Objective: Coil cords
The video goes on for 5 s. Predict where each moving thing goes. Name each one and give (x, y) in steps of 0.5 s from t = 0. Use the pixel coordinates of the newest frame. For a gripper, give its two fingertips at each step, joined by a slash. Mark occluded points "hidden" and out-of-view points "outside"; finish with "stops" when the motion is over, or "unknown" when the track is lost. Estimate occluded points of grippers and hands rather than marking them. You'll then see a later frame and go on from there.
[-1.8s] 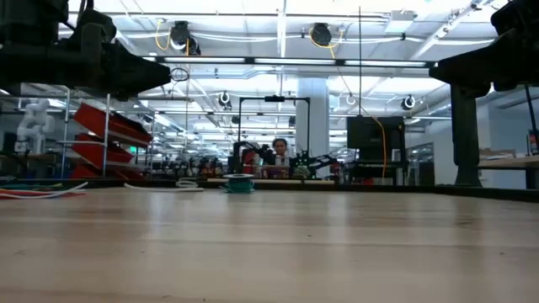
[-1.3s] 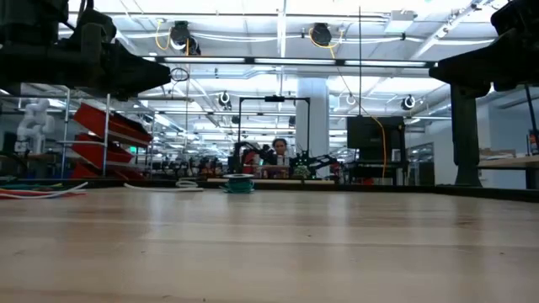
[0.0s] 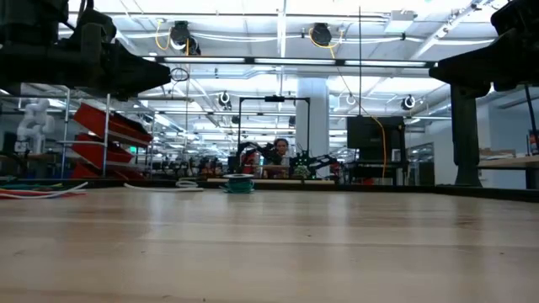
robot's left gripper: (173, 79)/(171, 72) (173, 79)/(171, 72) (173, 79)/(171, 72) (173, 79)/(171, 72) (173, 79)/(171, 72) (173, 77)/(171, 70) (173, 78)/(171, 70) (173, 78)/(171, 70) (170, 105)/(170, 98) (190, 128)/(194, 131) (193, 166)/(195, 173)
robot's right gripper: (439, 67)/(430, 72) (439, 67)/(430, 72) (439, 67)/(430, 72) (439, 67)/(430, 72) (439, 68)/(430, 69) (439, 65)/(430, 71) (449, 68)/(437, 79) (441, 62)/(430, 74) (434, 78)/(425, 88) (419, 67)/(412, 75) (410, 91)/(405, 98)

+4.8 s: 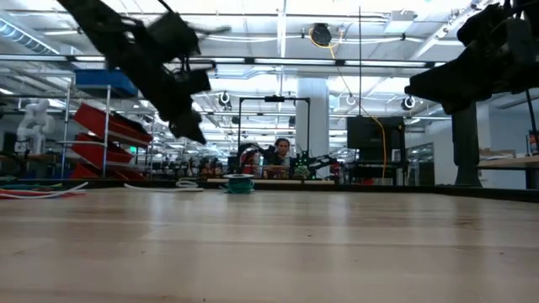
black spool: (187, 182) (186, 182) (184, 182) (183, 182) (185, 180) (214, 163) (264, 108) (313, 55) (338, 45) (340, 43) (345, 45)
white cord: (175, 187) (174, 187) (173, 187) (172, 187) (175, 186) (202, 169) (248, 140) (294, 114) (324, 107) (328, 105) (333, 107)
robot's left gripper: (201, 138)/(205, 145) (204, 164)/(207, 171) (186, 170)/(188, 175) (187, 184)/(188, 190) (188, 186)/(188, 187) (214, 162)/(215, 161) (255, 76)/(255, 74) (314, 53)/(315, 50) (331, 38)/(333, 35) (336, 36)/(339, 33) (345, 34)/(347, 30)
robot's right gripper: (411, 83)/(406, 90) (410, 99)/(405, 106) (410, 103)/(405, 109) (410, 103)/(405, 109) (410, 103)/(405, 108) (412, 83)/(404, 89) (406, 46)/(399, 53) (375, 26)/(372, 29) (350, 52)/(354, 48) (348, 45)/(350, 45) (349, 52)/(351, 52)

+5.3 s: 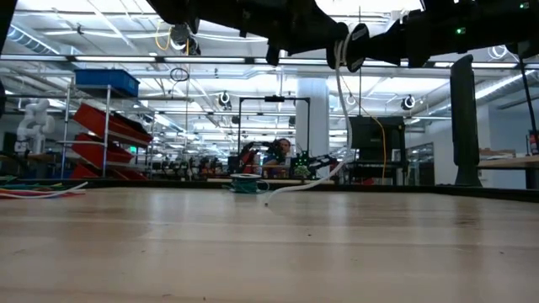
black spool: (348, 47) (356, 35) (362, 25) (362, 31) (363, 36) (365, 38) (370, 44) (372, 49) (368, 57) (369, 86) (377, 89)
white cord: (335, 108) (342, 102) (346, 98) (345, 99) (343, 92) (333, 47) (328, 81) (322, 111) (309, 129) (306, 121) (332, 76)
robot's left gripper: (345, 36)/(350, 29) (322, 27)/(330, 14) (343, 61)/(351, 43) (358, 73)/(365, 55) (345, 62)/(346, 61) (325, 25)/(325, 25) (333, 102)/(333, 102) (319, 123)/(319, 123) (304, 141)/(304, 141) (330, 76)/(330, 76) outside
robot's right gripper: (349, 53)/(351, 52) (356, 51)/(358, 50) (365, 30)/(366, 30) (365, 32)/(366, 32) (366, 42)/(366, 42) (371, 43)/(368, 44) (379, 40)/(374, 41) (379, 50)/(374, 51) (377, 45)/(374, 46) (381, 76)/(379, 76) (390, 82)/(390, 82)

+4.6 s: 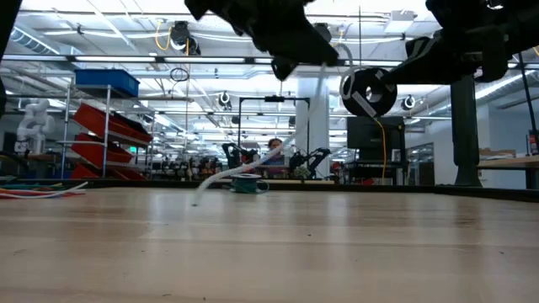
black spool: (369, 92) (379, 88) (393, 42) (397, 60) (409, 80) (410, 33) (407, 76) (415, 81) (432, 24) (461, 17) (468, 15)
white cord: (307, 118) (338, 66) (352, 102) (331, 124) (357, 67) (355, 115) (325, 128) (354, 63) (354, 87) (366, 98) (386, 118)
robot's left gripper: (332, 58)/(332, 58) (347, 3)/(347, 3) (348, 105)/(348, 105) (321, 137)/(321, 137) (345, 14)/(345, 13) (333, 112)/(333, 112) (314, 115)/(314, 115) outside (338, 103)/(338, 103) (337, 142)/(339, 140) (347, 95)/(349, 86)
robot's right gripper: (382, 81)/(381, 81) (394, 79)/(394, 79) (416, 28)/(416, 28) (410, 37)/(410, 37) (430, 74)/(430, 74) (444, 3)/(444, 3) (417, 55)/(417, 55) (436, 75)/(436, 75) outside outside outside

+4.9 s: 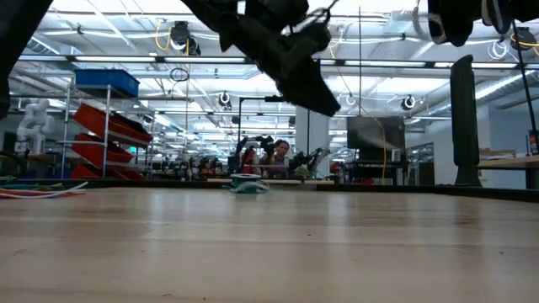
black spool: (472, 13) (453, 24) (426, 44) (420, 51) (421, 55) (427, 65) (428, 66) (426, 58) (433, 75) (430, 79) (425, 55)
white cord: (371, 114) (445, 133) (430, 144) (429, 154) (432, 159) (432, 169) (432, 175) (432, 174) (420, 163) (394, 151) (386, 163)
robot's left gripper: (335, 112)/(339, 106) (383, 38)/(378, 11) (410, 74)/(416, 37) (405, 92)/(414, 61) (393, 105)/(396, 93) (381, 70)/(381, 69) (391, 73)/(392, 53) (408, 98)/(411, 79) (394, 97)/(394, 96) (382, 64)/(382, 63) (372, 117)/(372, 117)
robot's right gripper: outside outside (445, 22)/(445, 22) (439, 33)/(439, 33) (440, 34)/(440, 34) (452, 52)/(452, 52) (450, 50)/(450, 50) (445, 38)/(445, 38) (453, 54)/(453, 54) (459, 58)/(459, 58) (458, 27)/(458, 27)

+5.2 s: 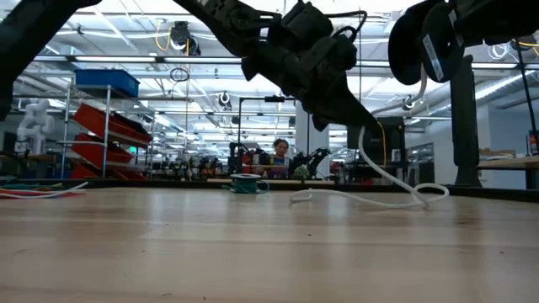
black spool: (426, 44) (428, 87) (409, 128) (405, 146) (412, 151) (417, 155) (412, 154) (395, 147) (390, 145) (391, 143) (380, 144)
white cord: (387, 171) (390, 177) (391, 181) (393, 182) (396, 179) (397, 176) (408, 172) (410, 171) (415, 172) (416, 180) (413, 178)
robot's left gripper: (373, 124)/(373, 124) (371, 136)/(371, 135) (376, 134)/(377, 133) (375, 135)/(376, 135) (377, 134)/(377, 134) (389, 107)/(389, 106) (404, 90)/(404, 90) (402, 95)/(402, 94) (409, 83)/(409, 82) (386, 110)/(386, 109) (396, 106)/(396, 105)
robot's right gripper: (456, 26)/(456, 26) (454, 58)/(454, 58) (421, 125)/(421, 125) (430, 137)/(430, 137) (440, 145)/(440, 145) (441, 151)/(441, 151) (425, 153)/(425, 153) (407, 147)/(407, 147) (404, 135)/(404, 135) (404, 139)/(404, 139) (386, 138)/(386, 138)

